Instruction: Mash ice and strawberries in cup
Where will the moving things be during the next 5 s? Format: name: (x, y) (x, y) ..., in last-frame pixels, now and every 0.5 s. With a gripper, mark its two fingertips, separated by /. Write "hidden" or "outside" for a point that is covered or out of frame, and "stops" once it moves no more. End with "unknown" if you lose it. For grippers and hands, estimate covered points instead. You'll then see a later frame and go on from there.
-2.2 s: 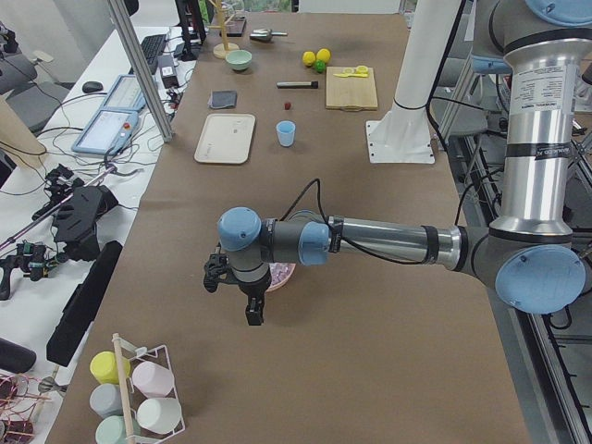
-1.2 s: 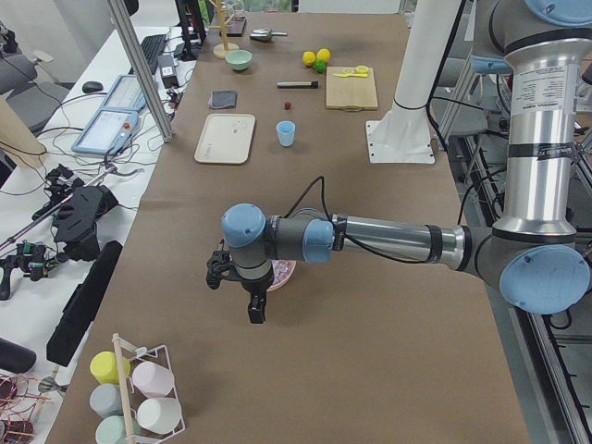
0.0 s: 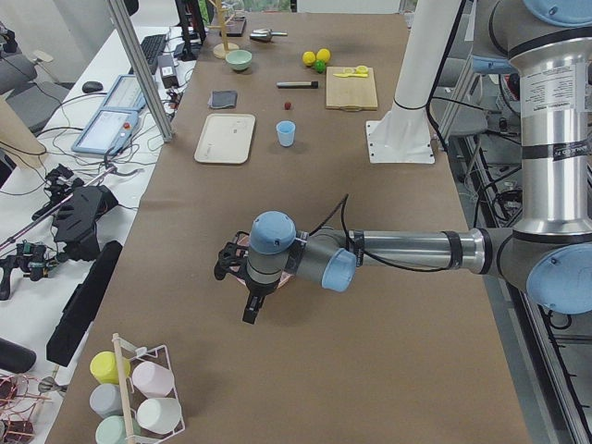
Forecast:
robot's left gripper: (251, 318)/(263, 288) (243, 311)/(257, 281) (234, 293)/(250, 264) (231, 274)/(245, 246) (244, 269)/(253, 242) (253, 271)/(263, 246) (258, 276)/(267, 252) (259, 279)/(268, 255) (258, 276)/(270, 253) stops
robot's right gripper: (294, 10)/outside (293, 7)/outside (291, 6)/outside (288, 8)/outside (287, 14)/(287, 6) (289, 20)/(288, 12) stops

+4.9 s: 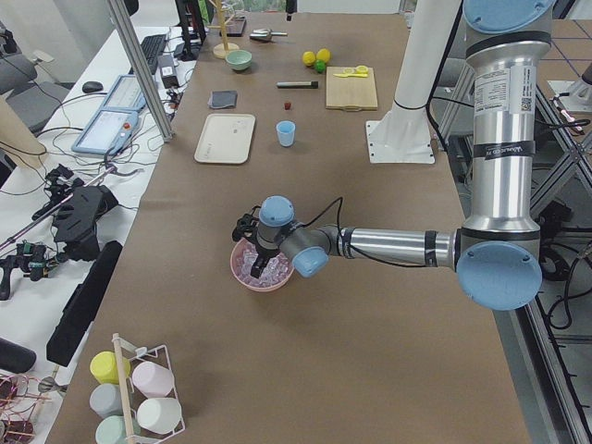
robot's left gripper: (258, 274)/(272, 253) (259, 275)/(272, 254) (261, 275)/(273, 256) (262, 271)/(271, 257) (267, 262)/(267, 262) (266, 247)/(266, 247) (266, 246)/(267, 245) (262, 274)/(275, 255) (258, 271)/(272, 253) (262, 263)/(274, 249) (264, 260)/(279, 249)

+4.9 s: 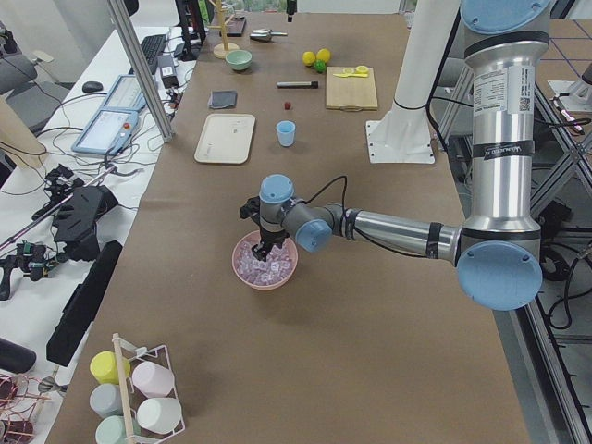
clear ice cube: (274, 263) (274, 263) (274, 263) (274, 263) (275, 263) (267, 247) (266, 215) (275, 178) (283, 140) (289, 128) (294, 121)
robot's left gripper: (263, 260)/(278, 249) (267, 263)/(283, 253) (269, 267)/(284, 258) (270, 269)/(283, 261) (271, 268)/(279, 263) (264, 258)/(272, 253) (249, 217)/(255, 210) (255, 178)/(257, 170) (275, 140)/(275, 133) (287, 124)/(286, 117) (290, 121)/(289, 113)

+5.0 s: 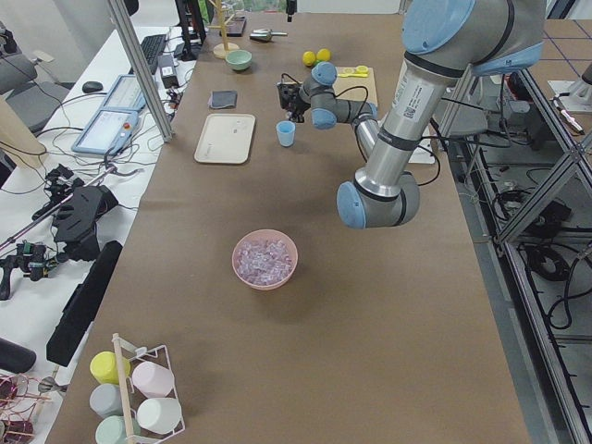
robot's left gripper: (289, 121)/(289, 113) (285, 123)/(285, 116) (287, 128)/(285, 112) (288, 137)/(289, 120) (274, 167)/(282, 151) (258, 212)/(273, 196) (259, 252)/(277, 234) (253, 267)/(274, 253) (250, 271)/(271, 262) (248, 270)/(270, 264) (249, 274)/(271, 270)

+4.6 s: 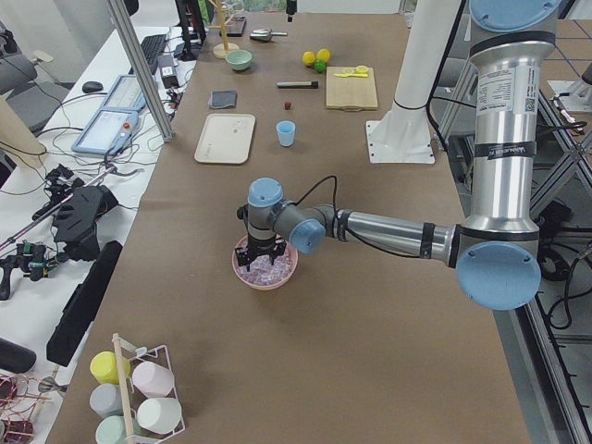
clear ice cube: (265, 273) (265, 273) (265, 273) (265, 273) (265, 272) (265, 272) (266, 269) (264, 256) (260, 234) (260, 209) (270, 177)
robot's left gripper: (248, 270)/(270, 265) (249, 275)/(272, 271) (250, 277)/(274, 273) (250, 281)/(273, 277) (250, 281)/(272, 277) (257, 277)/(267, 275) (262, 273)/(269, 271) (260, 264)/(267, 262) (255, 240)/(262, 237) (255, 214)/(260, 209) (266, 175)/(267, 169)

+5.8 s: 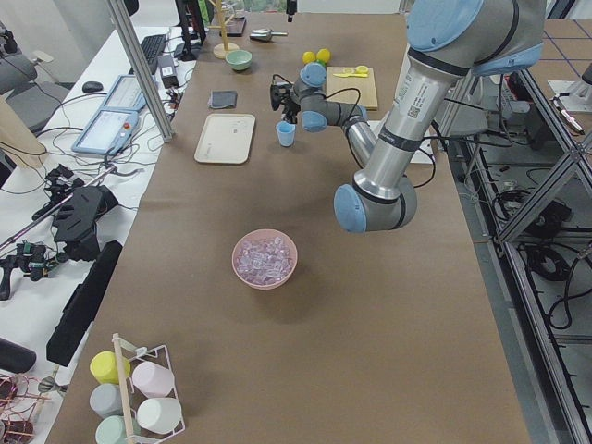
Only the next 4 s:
robot's left gripper: (285, 121)/(284, 116) (283, 122)/(283, 116) (286, 128)/(285, 115) (290, 135)/(291, 117) (288, 147)/(292, 131) (275, 175)/(283, 159) (255, 214)/(270, 197) (243, 248)/(259, 229) (235, 263)/(243, 238)

